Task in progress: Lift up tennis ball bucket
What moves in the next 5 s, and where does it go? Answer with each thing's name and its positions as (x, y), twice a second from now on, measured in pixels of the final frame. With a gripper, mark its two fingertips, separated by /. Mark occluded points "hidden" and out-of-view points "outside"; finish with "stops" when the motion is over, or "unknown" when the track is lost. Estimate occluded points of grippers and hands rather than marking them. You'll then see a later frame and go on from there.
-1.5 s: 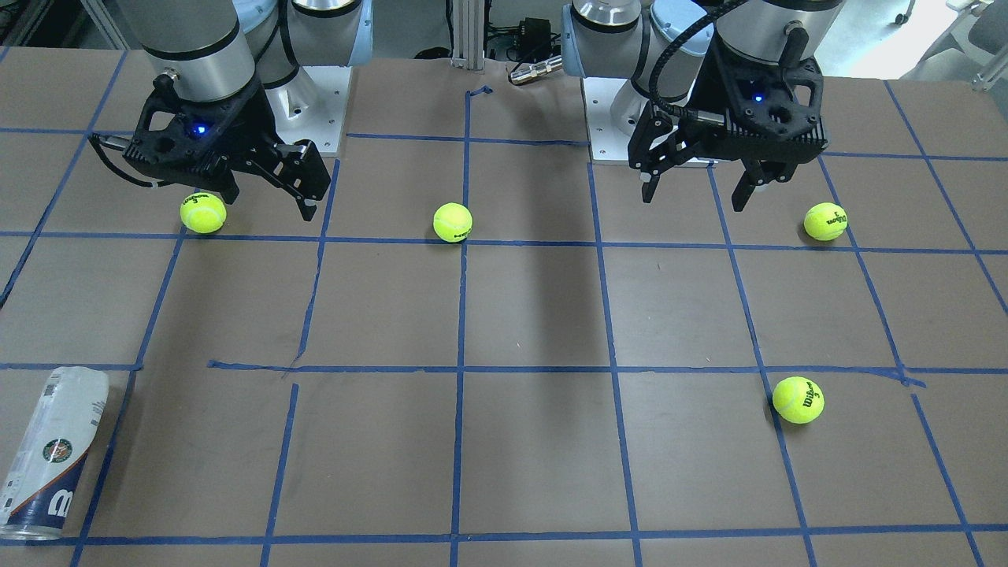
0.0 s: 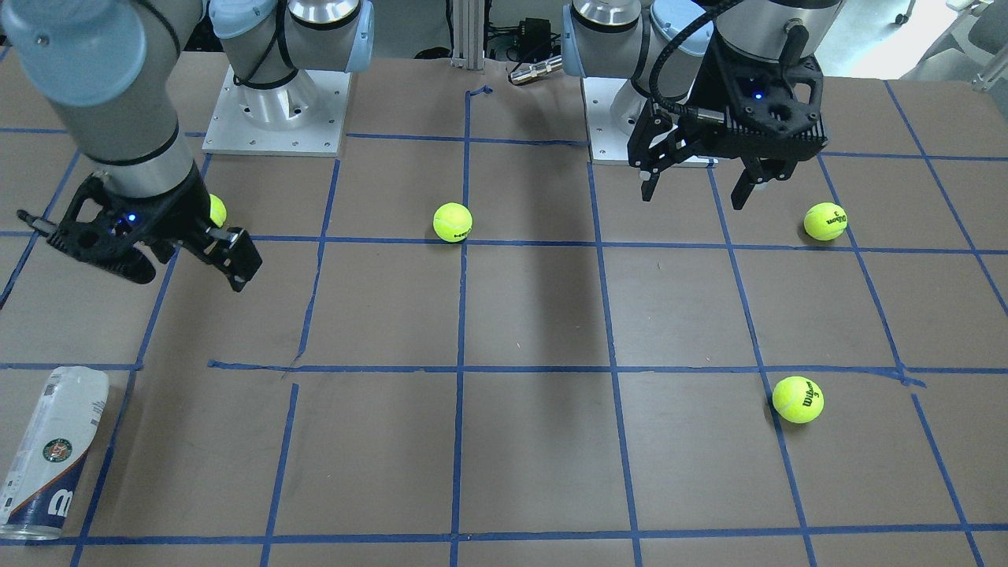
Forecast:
clear tennis ball can with white and blue label: (55, 452) (55, 452) (55, 452) (57, 451) (58, 451) (60, 450) (54, 450) (48, 450) (131, 442) (237, 433) (326, 415)
robot's right gripper: (239, 282)/(171, 257) (141, 369)/(77, 345) (82, 451)/(11, 437) (79, 482)/(7, 477) (89, 478)/(17, 477) (90, 487)/(18, 490) (89, 490)/(26, 495) (67, 492)/(26, 496) (132, 482)/(88, 494) (279, 451)/(243, 473) (386, 414)/(363, 444)

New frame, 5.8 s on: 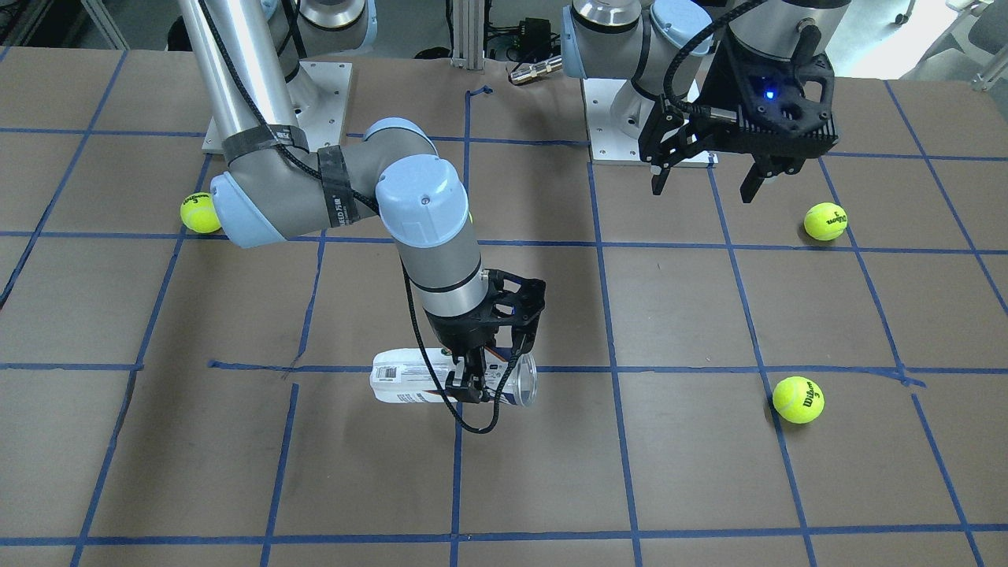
clear tennis ball can with white and blue label: (454, 376) (477, 382) (495, 380) (499, 367) stops
robot's left gripper: (740, 198)/(659, 192) (739, 199)/(657, 192) (738, 198)/(657, 191) (738, 198)/(657, 191) (736, 198)/(655, 191) (731, 206)/(652, 199) (718, 239)/(641, 233) (659, 291)/(593, 280) (624, 336)/(571, 323) (594, 362)/(553, 351) (583, 376)/(547, 367)
robot's right gripper: (490, 364)/(481, 395) (520, 356)/(514, 390) (523, 349)/(516, 400) (525, 343)/(516, 396) (503, 339)/(482, 396) (399, 315)/(353, 374) (325, 245)/(263, 298) (286, 179)/(217, 225) (287, 177)/(211, 211) (261, 181)/(175, 194) (264, 179)/(179, 185)

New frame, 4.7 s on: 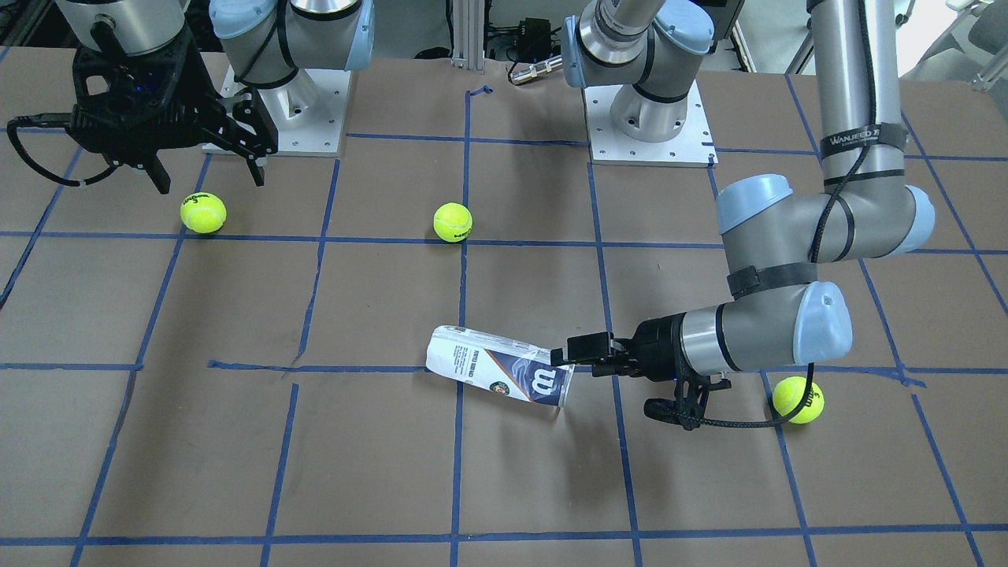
clear tennis ball can with white and blue label: (499, 367) (498, 366) (496, 366) (506, 368) (518, 371) (531, 374) (578, 378) (594, 404) (583, 419) stops
robot's left gripper: (589, 369)/(551, 359) (575, 377)/(546, 370) (559, 376)/(551, 374) (555, 373)/(555, 373) (543, 356)/(543, 356) (551, 353)/(551, 353) (578, 357)/(578, 357) (593, 383)/(593, 383) (561, 398)/(561, 398) (558, 400)/(543, 399) (587, 397)/(513, 392)

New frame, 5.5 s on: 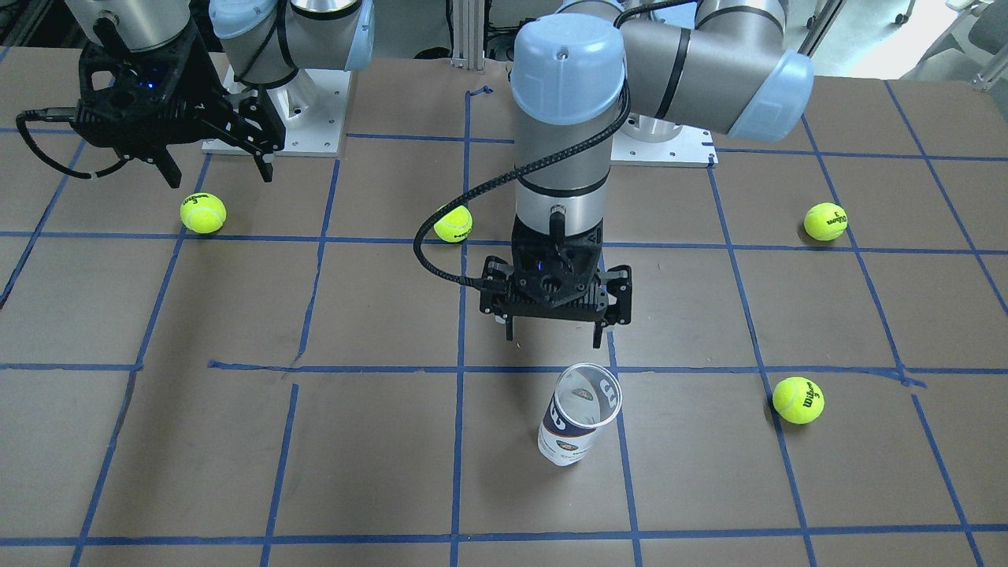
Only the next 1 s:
robot's left gripper: (592, 346)/(514, 340) (635, 237)/(555, 233) (701, 207)/(619, 207)

